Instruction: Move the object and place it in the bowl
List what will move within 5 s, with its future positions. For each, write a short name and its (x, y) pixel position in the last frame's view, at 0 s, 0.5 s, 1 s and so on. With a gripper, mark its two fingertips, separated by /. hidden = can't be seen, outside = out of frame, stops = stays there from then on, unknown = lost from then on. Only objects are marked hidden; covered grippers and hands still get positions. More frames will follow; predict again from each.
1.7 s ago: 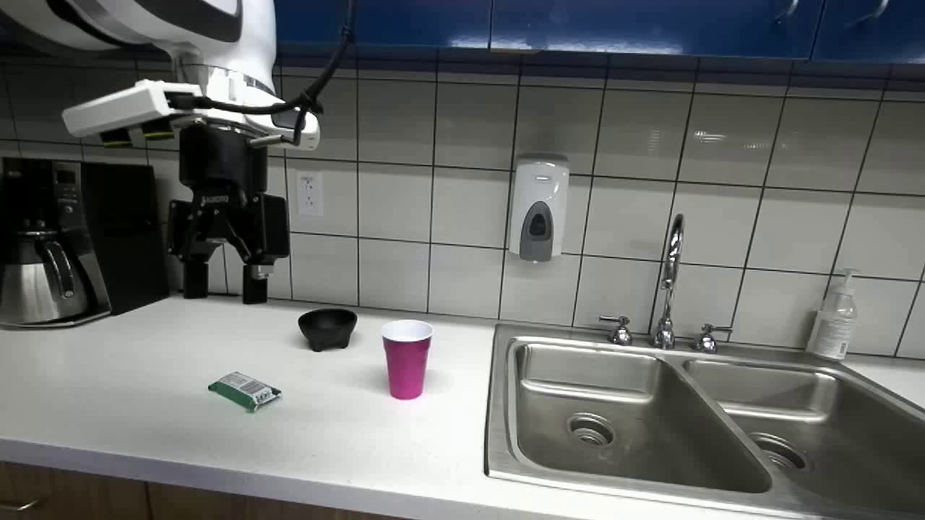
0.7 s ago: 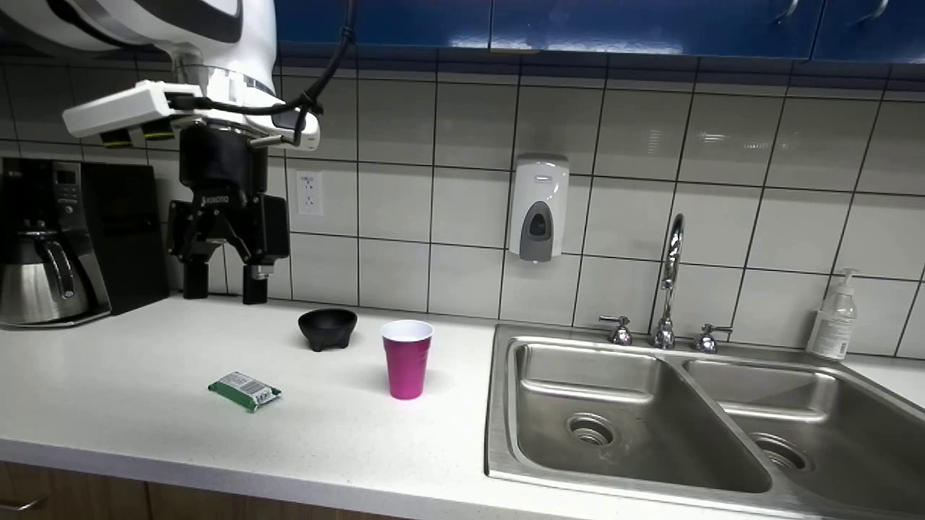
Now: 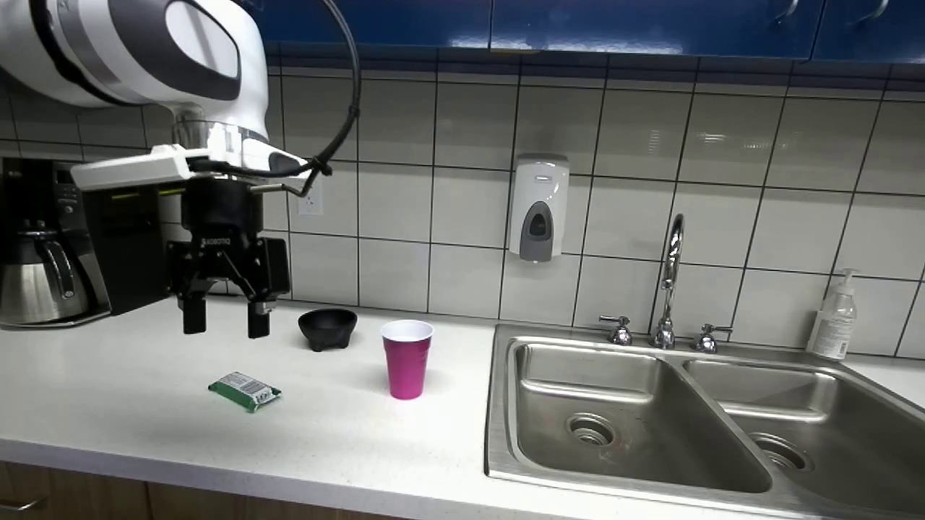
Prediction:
gripper: (258, 335)/(196, 332) (282, 359)/(217, 362) (303, 362)/(235, 374) (301, 355)/(235, 371) (289, 355)/(228, 375) (282, 358)/(226, 380) (265, 372)/(210, 394) (260, 378)/(205, 401) (260, 378)/(205, 401) (261, 376)/(208, 399) (266, 377)/(214, 400)

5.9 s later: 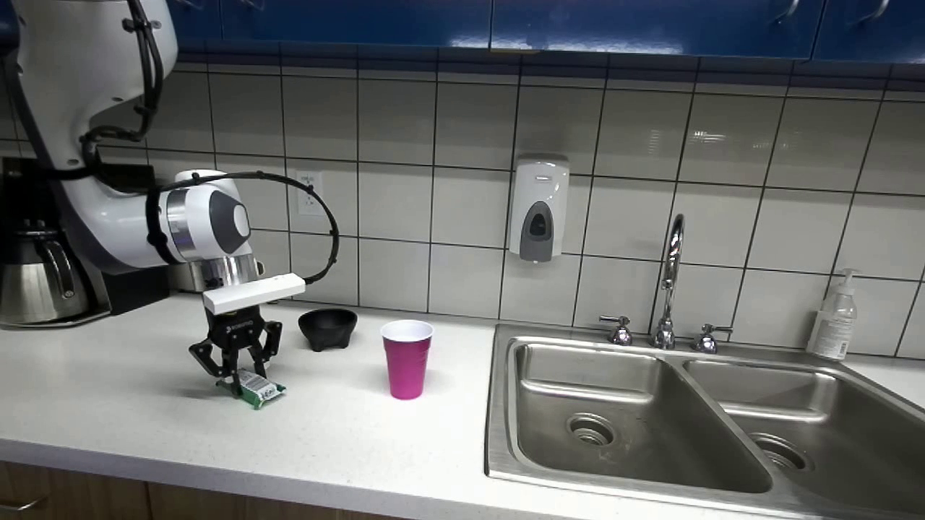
green and white snack packet: (252, 387) (259, 371) (277, 350) (296, 334) (308, 321) (320, 311) (327, 313) (331, 314) stops
gripper: (260, 383)/(239, 393) (267, 367)/(247, 376) (286, 348)/(265, 356) (305, 332)/(284, 338) (317, 313)/(296, 318) (329, 311)/(309, 315) (338, 314)/(319, 317) (342, 314)/(324, 317) (339, 319)/(321, 322) (340, 314)/(311, 318) (345, 308)/(302, 314)

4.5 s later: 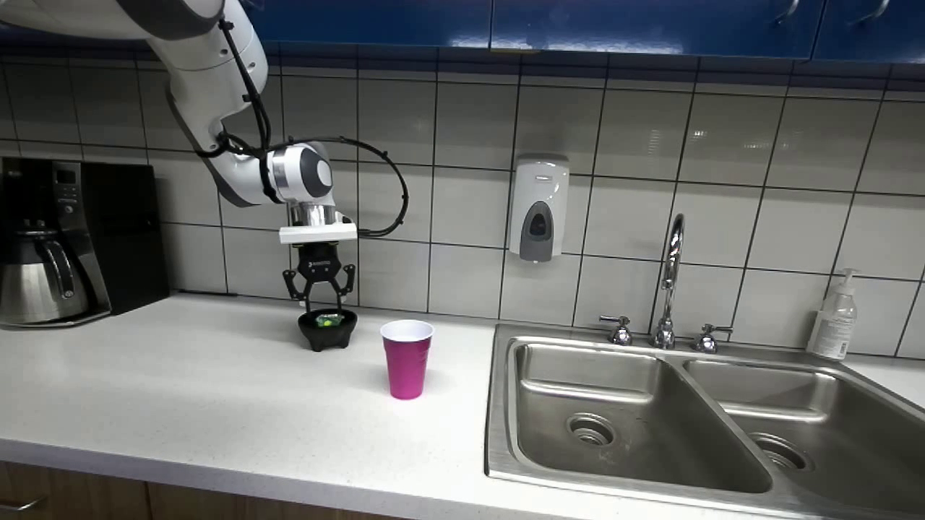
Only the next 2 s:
gripper: (339, 314)/(312, 318) (345, 308)/(303, 314) (339, 301)/(295, 309) (334, 304)/(286, 313) (310, 331)/(254, 339)

